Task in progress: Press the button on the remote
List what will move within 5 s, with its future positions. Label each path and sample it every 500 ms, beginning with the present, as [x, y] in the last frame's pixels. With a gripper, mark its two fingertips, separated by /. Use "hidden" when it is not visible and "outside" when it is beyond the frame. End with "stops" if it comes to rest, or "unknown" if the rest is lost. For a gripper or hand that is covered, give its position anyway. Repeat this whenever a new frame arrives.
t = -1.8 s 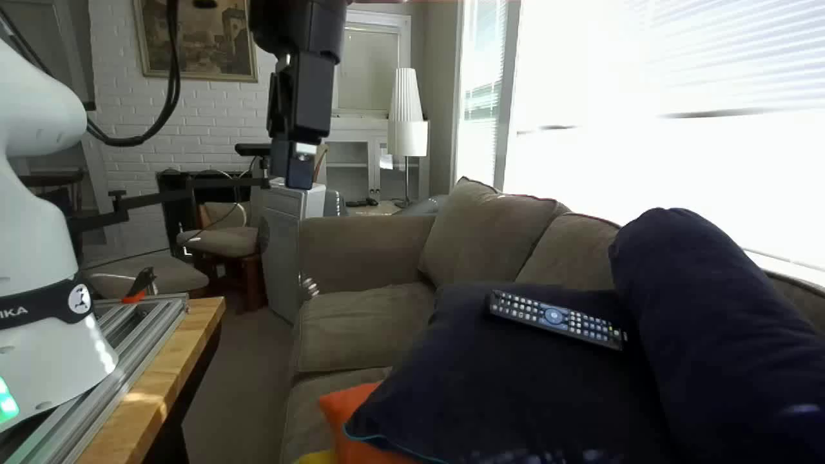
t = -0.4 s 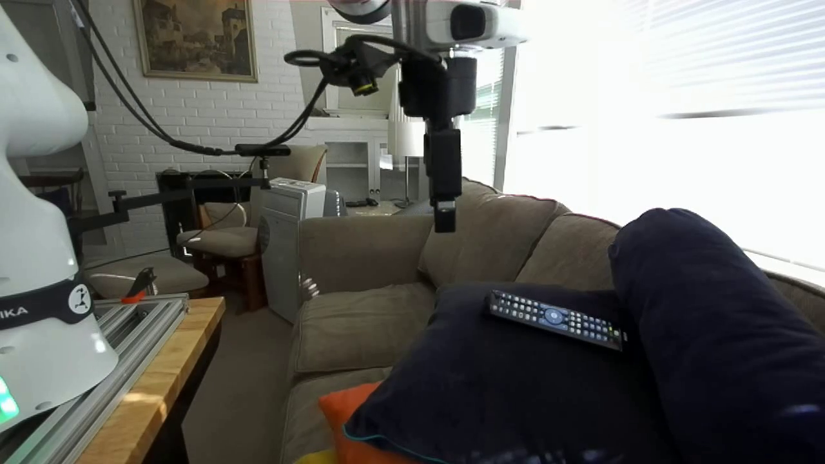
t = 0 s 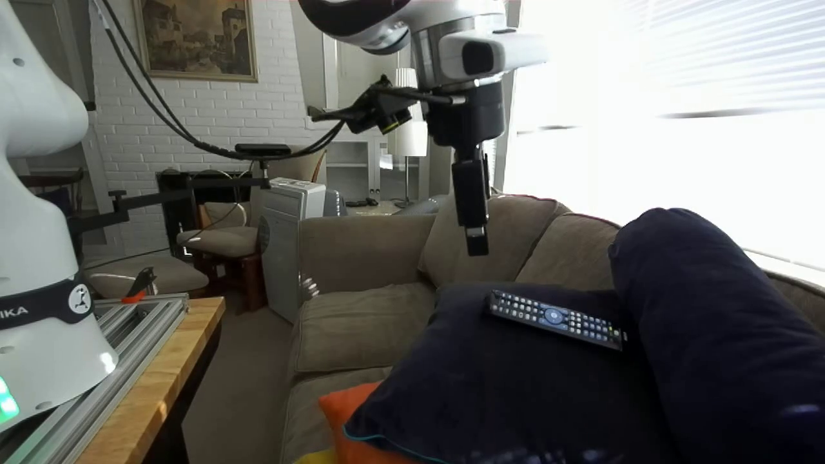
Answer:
gripper: [479, 253]/[481, 223] [478, 287]/[493, 253] [495, 290]/[503, 255] [537, 304]/[532, 267] [578, 316]/[569, 275] [573, 315]/[569, 275] [538, 304]/[542, 268] [502, 305]/[506, 289] [487, 299]/[487, 298] [484, 295]/[485, 294] [486, 302]/[486, 302]

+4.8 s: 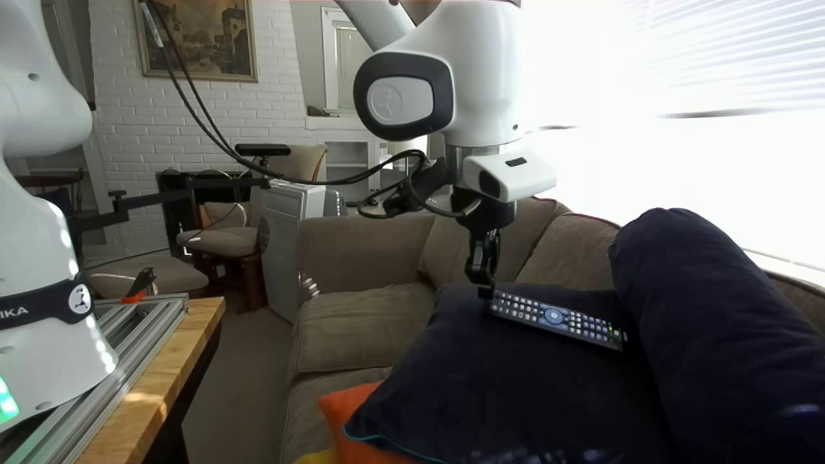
gripper: [486, 297]/[486, 297] [487, 306]/[487, 305] [489, 302]/[489, 301] [499, 303]/[499, 302] [504, 304]/[504, 304] [507, 303]/[508, 303] [508, 306]/[508, 305] [502, 307]/[503, 307] stops

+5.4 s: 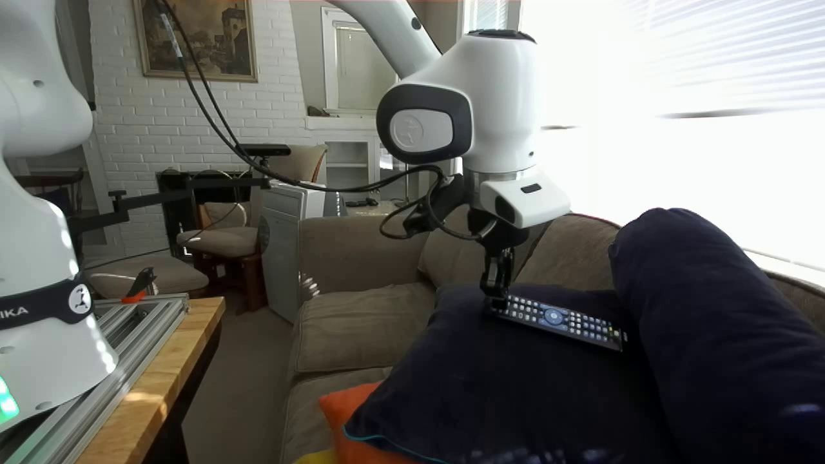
gripper: [499, 308]/[499, 307] [497, 310]/[498, 309] [494, 312]/[495, 311] [494, 311]/[494, 311] [490, 320]/[491, 319] [489, 324]/[489, 324] [488, 331]/[488, 330] [489, 330]/[489, 330] [495, 317]/[495, 317] [495, 276]/[495, 276] [485, 225]/[489, 212]

